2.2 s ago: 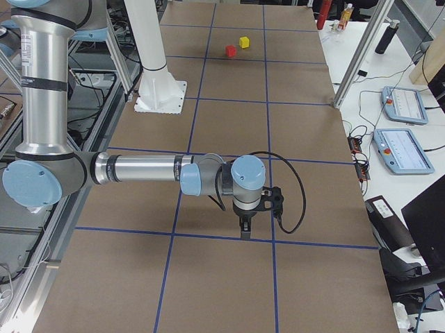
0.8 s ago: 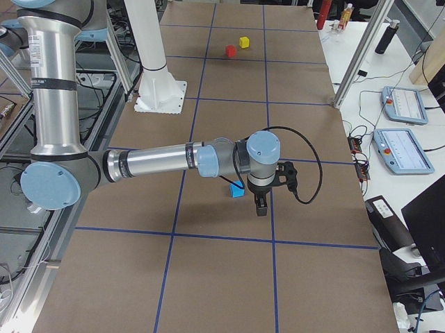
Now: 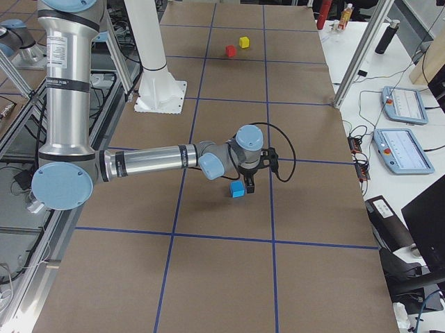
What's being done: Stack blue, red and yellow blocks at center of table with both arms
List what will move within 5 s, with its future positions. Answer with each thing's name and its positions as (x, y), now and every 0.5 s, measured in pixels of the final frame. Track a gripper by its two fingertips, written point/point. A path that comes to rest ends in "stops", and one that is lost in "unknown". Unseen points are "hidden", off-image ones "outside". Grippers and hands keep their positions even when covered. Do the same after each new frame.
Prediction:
blue block: (237, 189) (237, 189) (237, 189) (237, 189) (242, 180) (251, 159) (258, 135) (261, 103) (256, 101) (251, 99) (247, 98)
robot's right gripper: (246, 170)/(249, 190) (236, 174)/(240, 193) (232, 177)/(237, 194) (232, 181)/(237, 198) (237, 181)/(241, 195) (242, 172)/(245, 182) (259, 130)/(261, 139) (262, 97)/(263, 104) (254, 92)/(253, 98) (251, 94)/(250, 100) (249, 94)/(248, 100)

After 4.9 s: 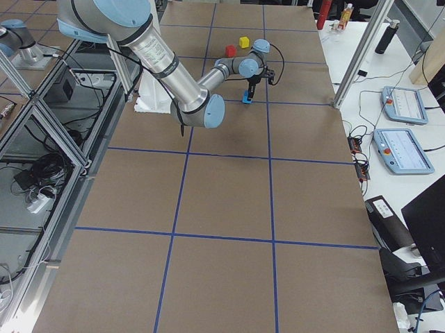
red block: (230, 51) (230, 51) (230, 51) (230, 51) (230, 51) (230, 51) (230, 51) (229, 49) (229, 47) (231, 52) (237, 67)
robot's left gripper: outside outside outside (243, 10)/(245, 16) (233, 32)/(237, 39) (231, 41)/(236, 48) (230, 45)/(234, 52) (231, 48)/(234, 54) (228, 45)/(230, 50) (234, 51)/(234, 56) (244, 72)/(242, 79)
robot's right gripper: (249, 94)/(249, 100) (250, 89)/(249, 99) (256, 83)/(256, 95) (262, 98)/(264, 111) (267, 110)/(271, 124) (267, 113)/(272, 127) (268, 113)/(272, 127) (268, 113)/(272, 127) (268, 113)/(272, 127) (272, 119)/(276, 133) (274, 134)/(278, 151)

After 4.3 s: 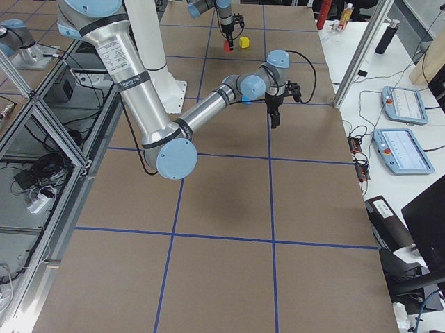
red block: (228, 46) (235, 61) (241, 77) (246, 89) stops
robot's left gripper: (231, 46)/(232, 51) (240, 65)/(240, 71) (248, 82)/(247, 88) (250, 86)/(248, 92) (251, 88)/(250, 94) (251, 88)/(250, 94) (249, 89)/(248, 94) (251, 87)/(250, 93) stops
robot's right gripper: (270, 115)/(274, 130) (274, 128)/(278, 143) (272, 144)/(277, 161) stops

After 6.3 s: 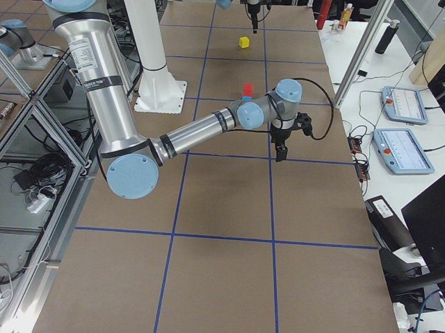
yellow block: (244, 42) (244, 42) (244, 42) (244, 42) (244, 42) (244, 42) (243, 39) (244, 41) (249, 55) (250, 66) (250, 76)
robot's left gripper: (253, 25)/(254, 33) (250, 26)/(254, 33) (250, 28)/(254, 35) (246, 34)/(250, 41) (244, 35)/(247, 43) (242, 38)/(245, 45) (241, 39)/(243, 44) (245, 36)/(245, 41) (248, 55)/(247, 60) (248, 72)/(247, 78) (250, 78)/(250, 84)

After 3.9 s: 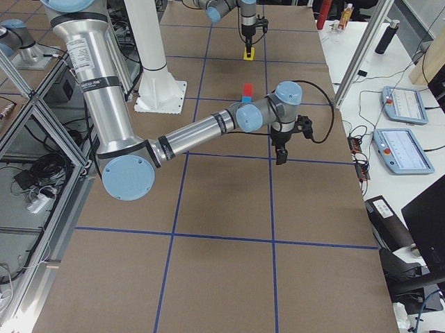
yellow block: (249, 53) (249, 64) (250, 74) (250, 82) stops
robot's left gripper: (248, 51)/(248, 56) (247, 70)/(246, 76) (250, 78)/(249, 83) (250, 79)/(250, 84) (247, 80)/(247, 86) (246, 81)/(246, 87) (246, 81)/(246, 87) (246, 77)/(246, 87) (248, 61)/(248, 71) (247, 26)/(244, 34) outside/(244, 5)
robot's right gripper: (274, 146)/(279, 163) (274, 147)/(278, 165) (273, 148)/(278, 166) (273, 148)/(278, 166) (274, 148)/(278, 166) (273, 148)/(278, 166) (274, 148)/(278, 166) (274, 148)/(278, 166) (275, 151)/(279, 169) (274, 167)/(279, 187) (267, 189)/(270, 210)

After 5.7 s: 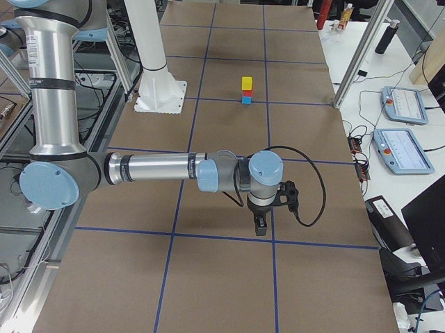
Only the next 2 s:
robot's right gripper: (256, 205)/(259, 230) (249, 211)/(251, 237) (241, 219)/(242, 246) (240, 220)/(242, 247) (241, 217)/(244, 243)

